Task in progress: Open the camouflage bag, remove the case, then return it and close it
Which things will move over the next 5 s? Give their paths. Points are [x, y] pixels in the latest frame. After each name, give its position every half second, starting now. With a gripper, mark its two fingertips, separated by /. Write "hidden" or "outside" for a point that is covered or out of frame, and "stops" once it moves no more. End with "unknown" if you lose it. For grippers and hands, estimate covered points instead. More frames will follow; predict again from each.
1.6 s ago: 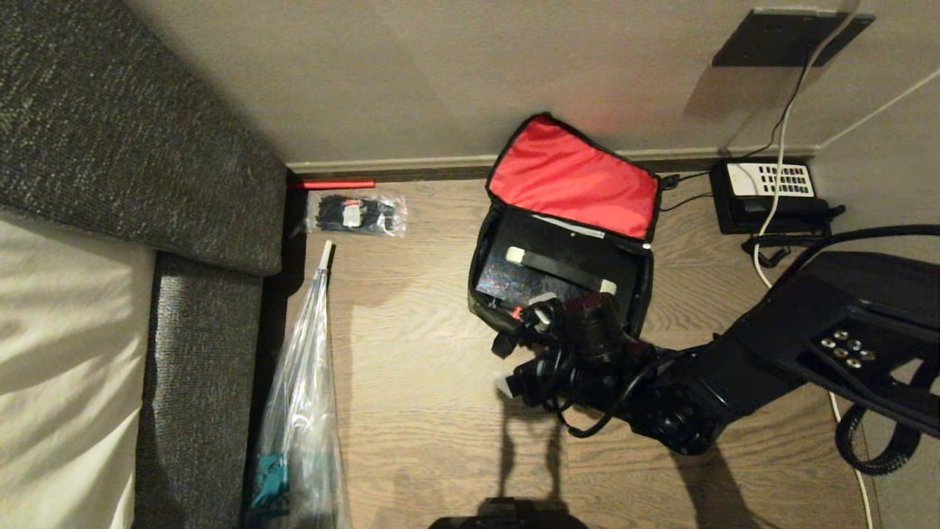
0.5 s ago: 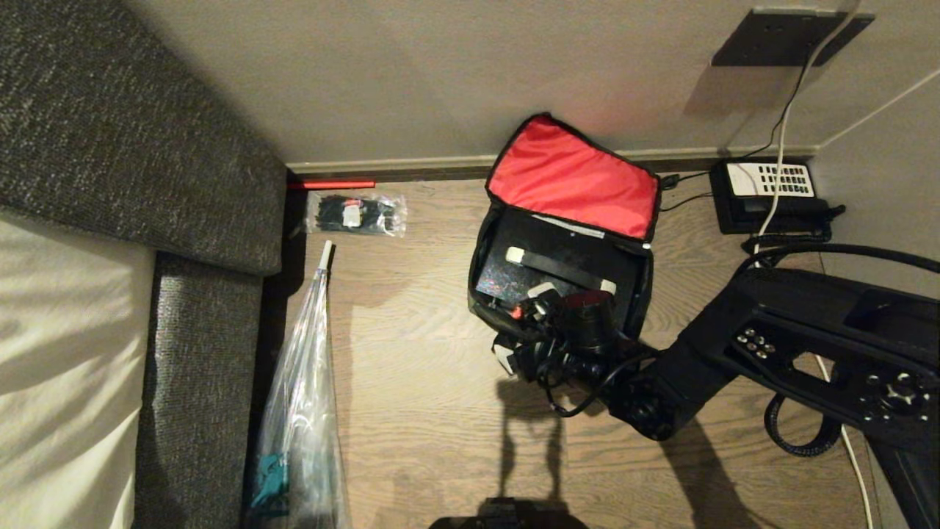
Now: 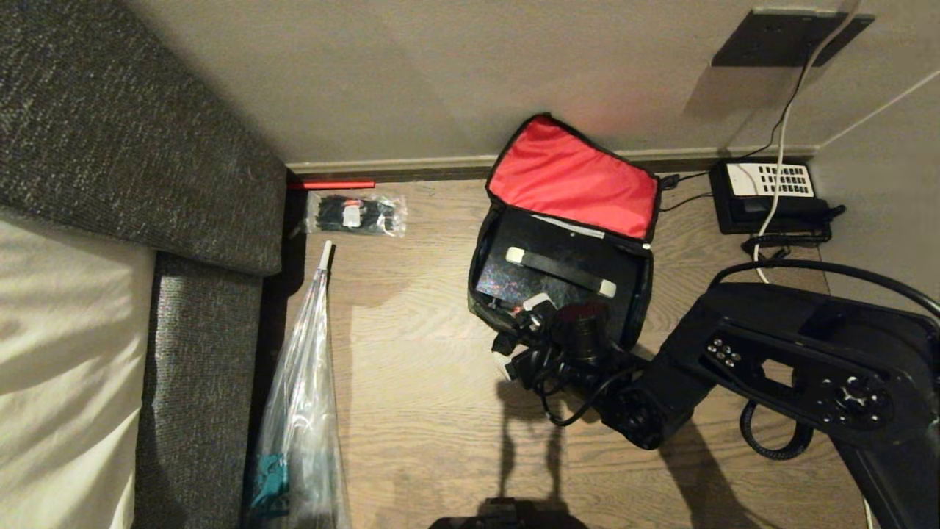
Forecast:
robot's right gripper: [496, 364]/[541, 335] [492, 375]/[539, 351] [474, 391]/[527, 374] [472, 370]/[525, 352] [475, 350]/[525, 330] [477, 360]/[526, 340] [466, 358]/[516, 345] [446, 349]/[498, 342] [442, 343]/[496, 334] [458, 344]/[510, 327] [466, 354]/[515, 334]

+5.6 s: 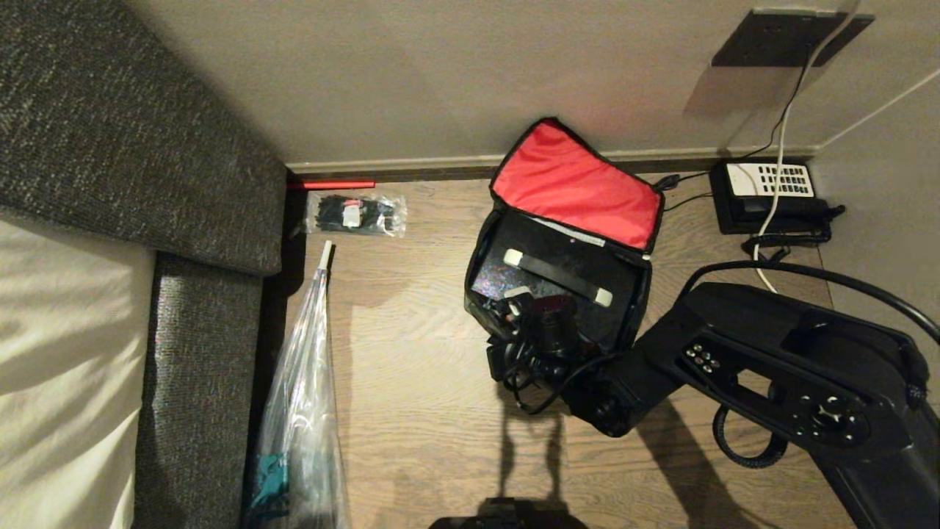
camouflage bag with red lining: [562, 256] [562, 256] [563, 253] [560, 259] [552, 273] stops
robot's right gripper: [481, 353]/[508, 341] [493, 340]/[495, 339] [496, 315]/[497, 315] [499, 307]/[500, 306] [506, 347]/[509, 345] [495, 347]/[525, 327] [541, 346]/[587, 321] [666, 314]/[731, 306] [707, 332]/[776, 322] [666, 296]/[717, 310] [646, 238]/[679, 275]

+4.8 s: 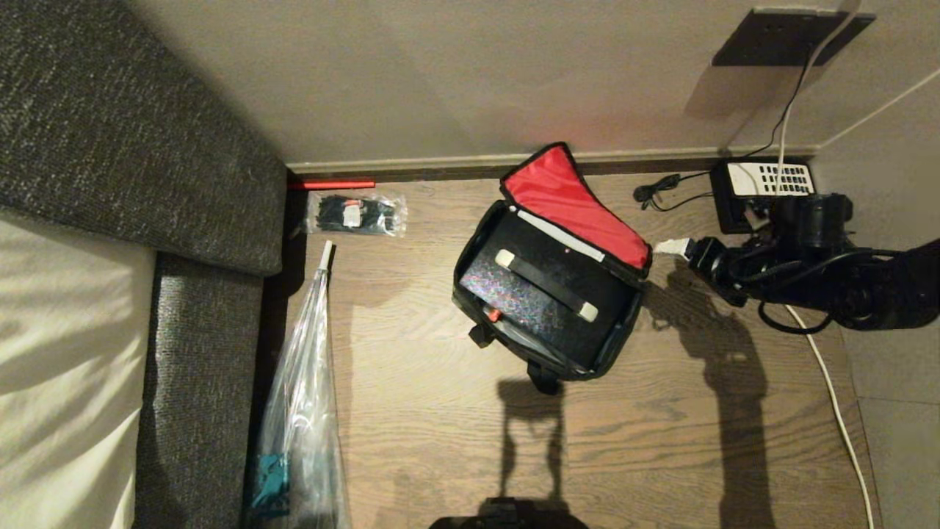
robot's right gripper: [655, 253]/[695, 285] [626, 236]/[653, 275] [609, 215]/[632, 249] [614, 228]/[632, 247] [633, 237]/[635, 238] [633, 235]/[635, 236] [618, 246]/[620, 246] [613, 262]/[615, 262] [610, 275]/[612, 275] [599, 310]/[600, 308] [574, 326]/[590, 302]

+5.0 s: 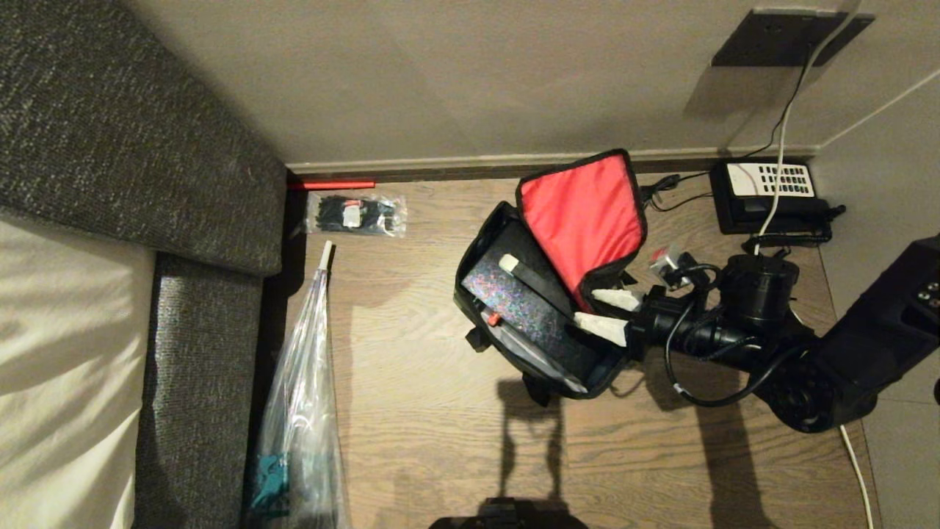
camouflage bag with red lining: [551, 281] [542, 297] [540, 300] [540, 300] [540, 300] [540, 300] [540, 300] [540, 300] [540, 300] [540, 302] [537, 316]
robot's right gripper: [574, 326]/[590, 302] [565, 390]/[584, 351] [581, 348]/[604, 319] [634, 360]/[646, 348] [757, 415]/[758, 414] outside outside outside stops

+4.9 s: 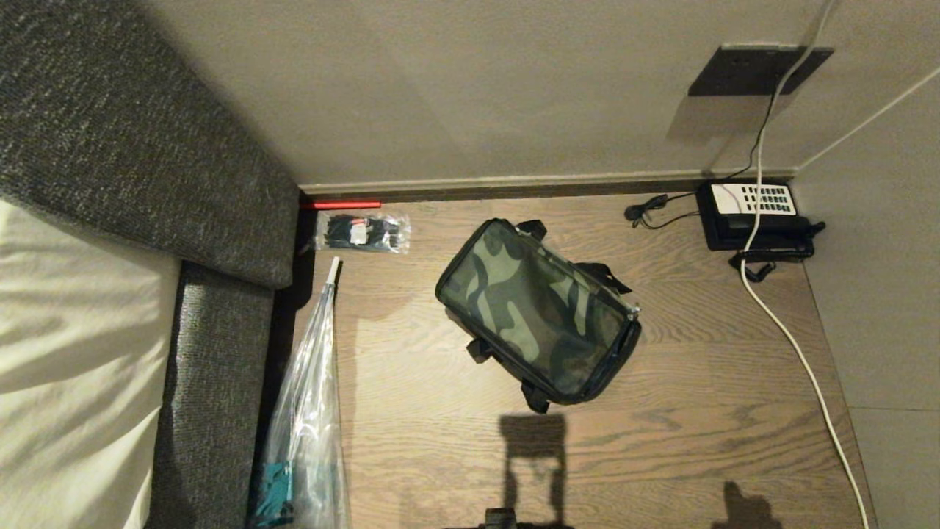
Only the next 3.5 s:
camouflage bag with red lining: [538, 313] [535, 334] [533, 354] [530, 373] [529, 394] [527, 414] [526, 435] [526, 446]

